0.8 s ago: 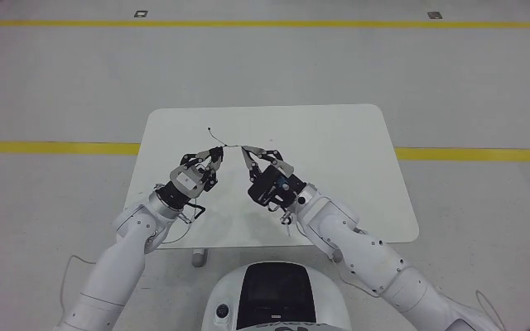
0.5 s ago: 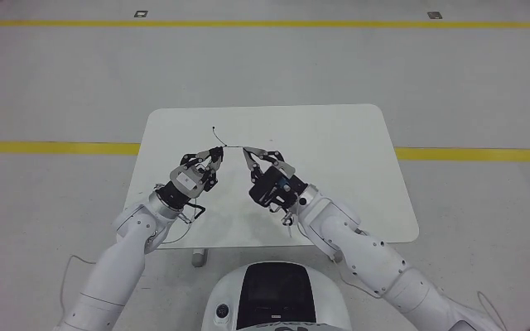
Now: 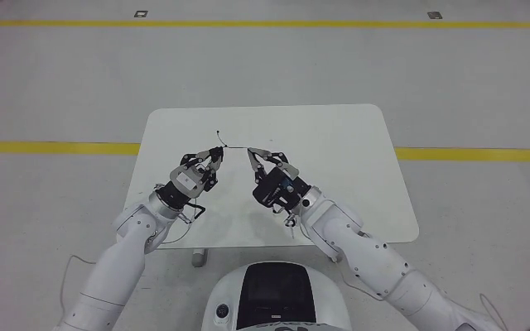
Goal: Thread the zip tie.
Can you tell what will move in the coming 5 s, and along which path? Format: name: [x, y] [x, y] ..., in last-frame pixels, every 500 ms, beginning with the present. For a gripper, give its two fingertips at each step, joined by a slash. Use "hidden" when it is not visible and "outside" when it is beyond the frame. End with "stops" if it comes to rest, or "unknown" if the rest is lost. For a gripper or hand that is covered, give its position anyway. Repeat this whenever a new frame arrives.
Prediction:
black zip tie: [229, 146] [233, 147] [235, 147] [237, 147] [239, 147] [241, 148] [243, 149] [245, 150] [246, 151] stops
robot's right gripper: [248, 148]/[248, 148] [251, 148]/[251, 148] [253, 148]/[254, 148] [254, 149]/[255, 148] [256, 149]/[257, 148] [258, 149]/[258, 148] [260, 149]/[261, 149] [263, 150]/[263, 150] [265, 149]/[265, 149] [258, 167]/[282, 142] [256, 179]/[295, 138]

